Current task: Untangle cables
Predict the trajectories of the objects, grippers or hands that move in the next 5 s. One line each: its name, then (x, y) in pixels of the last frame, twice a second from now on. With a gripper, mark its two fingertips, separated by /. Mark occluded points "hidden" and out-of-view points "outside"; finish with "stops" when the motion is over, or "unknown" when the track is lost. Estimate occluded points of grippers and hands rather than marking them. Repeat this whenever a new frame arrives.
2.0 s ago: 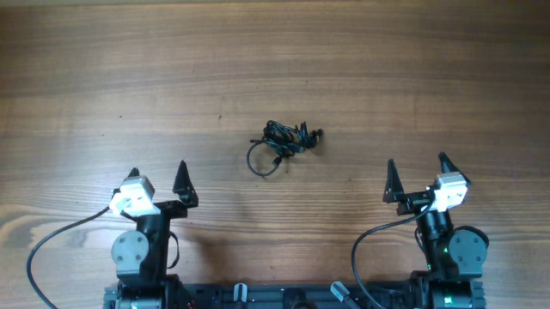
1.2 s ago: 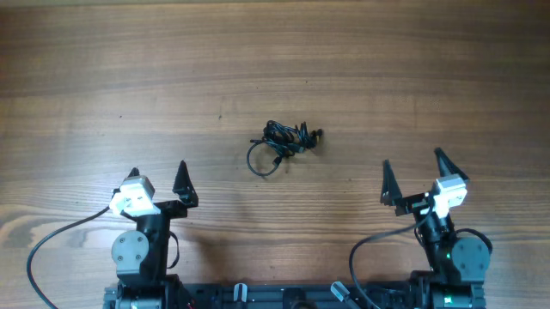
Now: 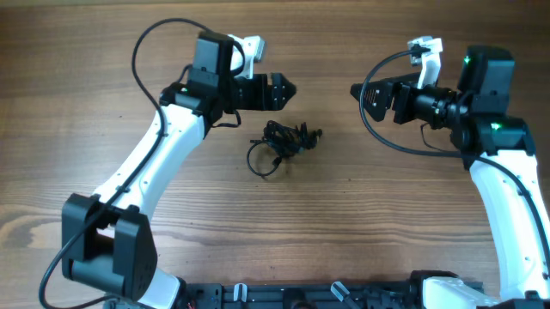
tangled black cables: (284, 144) (286, 145) (286, 137) (287, 117) (282, 111) (271, 119) (270, 127) (275, 135) (278, 144) (274, 157) (266, 157)
robot's left gripper: (263, 87)/(293, 89) (253, 126)/(274, 104) (278, 134)/(289, 126) (279, 85)/(280, 84) (285, 89)/(286, 88) (288, 94)/(289, 92) (265, 113)/(266, 112) (269, 114)/(269, 112) (269, 137)/(269, 136) (272, 145)/(272, 143) (255, 153)/(255, 151)
robot's right gripper: (354, 89)/(380, 83) (357, 88)/(385, 94) (358, 90)/(386, 97) (334, 92)/(355, 92) (295, 100)/(307, 106) (288, 101)/(288, 101) (335, 72)/(335, 73) (329, 89)/(337, 93) (295, 113)/(301, 109) (278, 126)/(281, 124) (313, 106)/(313, 106)

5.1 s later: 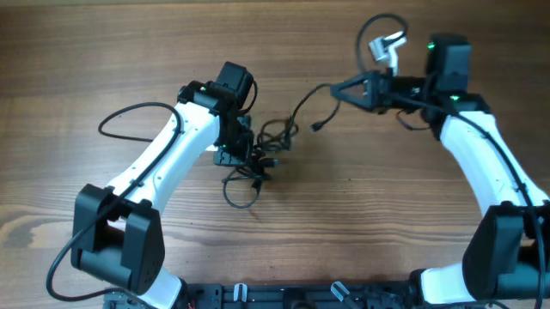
tangled black cables: (265, 156) (272, 162) (237, 156) (236, 163) (238, 163) (234, 159) (233, 162) (240, 167) (239, 167) (237, 165) (237, 162)
robot's left gripper: (245, 157)/(245, 155) (260, 151)/(261, 150) (231, 150)/(231, 148) (235, 157)/(236, 155) (231, 157)/(232, 155) (209, 158)/(209, 157) (242, 154)/(242, 153) (244, 156)/(244, 154) (243, 157)/(244, 155) (224, 155)/(224, 153) (220, 154)/(221, 153)
robot's right gripper: (334, 89)/(334, 89) (350, 74)/(361, 79) (260, 137)/(273, 130) (249, 150)/(257, 144) (261, 145)/(262, 145) (306, 99)/(306, 99) (260, 148)/(272, 139) (252, 158)/(262, 148) (260, 148)/(267, 144) (266, 138)/(267, 138) (292, 90)/(306, 92)

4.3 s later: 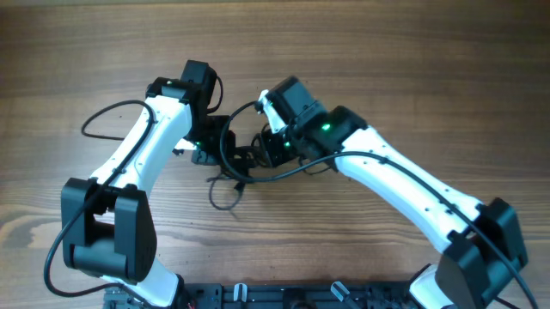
tangled black cables: (237, 167) (237, 163) (236, 159) (236, 158) (244, 148) (252, 128) (235, 152) (226, 152) (221, 146) (242, 123) (268, 104)
robot's left gripper: (232, 158)/(232, 157) (217, 154)/(218, 153) (222, 149)/(223, 148) (227, 147)/(228, 146) (222, 146)/(222, 145) (242, 114)/(243, 113) (219, 133)/(220, 132) (217, 133)/(217, 131) (211, 125)/(212, 124) (212, 126)/(213, 125) (203, 140)/(221, 119)
robot's right gripper: (265, 148)/(266, 148) (274, 99)/(275, 99) (272, 122)/(299, 120) (253, 135)/(267, 135) (280, 104)/(281, 104) (328, 79)/(329, 79) (255, 123)/(273, 100) (228, 148)/(235, 128) (234, 128)/(235, 126) (235, 126)/(236, 124) (276, 93)/(277, 92)

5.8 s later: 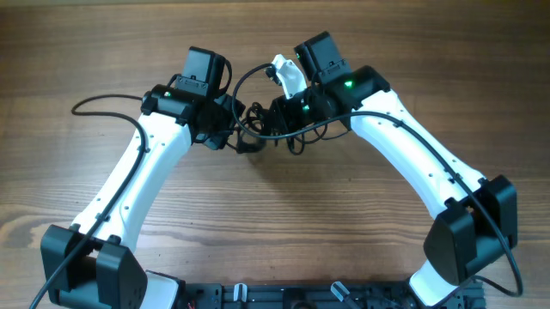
tangled black cables: (266, 129) (267, 124) (270, 118) (275, 113) (279, 122) (276, 133) (250, 89) (240, 78) (243, 96) (248, 106) (255, 106)
robot's left gripper: (229, 132)/(239, 114) (208, 116)/(227, 103) (222, 129)/(242, 116) (234, 135)/(257, 125) (237, 114)/(238, 113) (245, 156)/(246, 155) (234, 115)/(234, 113) (234, 105)/(233, 103) (230, 125)/(229, 124) (204, 115)/(204, 115) (235, 91)/(235, 91)
robot's right gripper: (266, 121)/(267, 120) (266, 128)/(266, 127) (282, 102)/(283, 101) (284, 102)/(285, 101) (308, 104)/(309, 104) (309, 87)/(347, 83) (243, 124)/(273, 112) (227, 121)/(231, 119) (282, 139)/(283, 139) (282, 129)/(310, 120) (270, 118)/(283, 104)

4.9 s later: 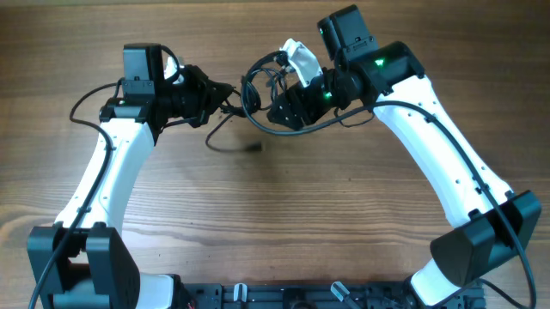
tangled black cables: (253, 104) (266, 113) (273, 120) (278, 125) (278, 125) (290, 132) (296, 130) (258, 99) (256, 104) (259, 115) (254, 112)
robot's left gripper: (231, 90)/(231, 90) (242, 103)/(242, 103) (244, 111)/(244, 111) (246, 114)/(246, 114) (250, 110)/(250, 110) (250, 108)/(250, 108) (237, 116)/(237, 116) (252, 125)/(252, 125) (239, 133)/(239, 133) (254, 124)/(254, 124) (238, 110)/(238, 109)
robot's right gripper: (270, 117)/(288, 103) (251, 130)/(253, 117) (250, 130)/(251, 121) (252, 138)/(254, 115) (248, 139)/(250, 123) (243, 143)/(243, 139) (256, 115)/(259, 113) (279, 72)/(284, 71) (277, 98)/(320, 86) (279, 86)/(315, 74) (273, 102)/(288, 99)

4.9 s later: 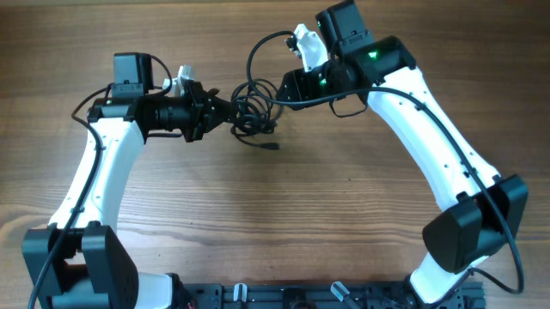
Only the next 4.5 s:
tangled black cables: (254, 112) (253, 113) (255, 117) (247, 119) (222, 135) (223, 135) (233, 137) (243, 137) (250, 133) (258, 129)
robot's left gripper: (237, 111)/(237, 110) (238, 110)/(239, 109) (238, 110)/(239, 109) (212, 108)/(212, 108) (209, 116)/(209, 115) (217, 119)/(217, 118) (228, 117)/(228, 117) (225, 128)/(225, 127) (231, 147)/(231, 147) (236, 128)/(236, 127)
robot's right gripper: (278, 98)/(293, 94) (261, 128)/(276, 126) (253, 149)/(258, 148) (277, 150)/(277, 150) (204, 152)/(207, 150) (227, 125)/(253, 103) (234, 141)/(242, 127) (263, 100)/(264, 100) (339, 71)/(347, 74) (270, 133)/(280, 110)

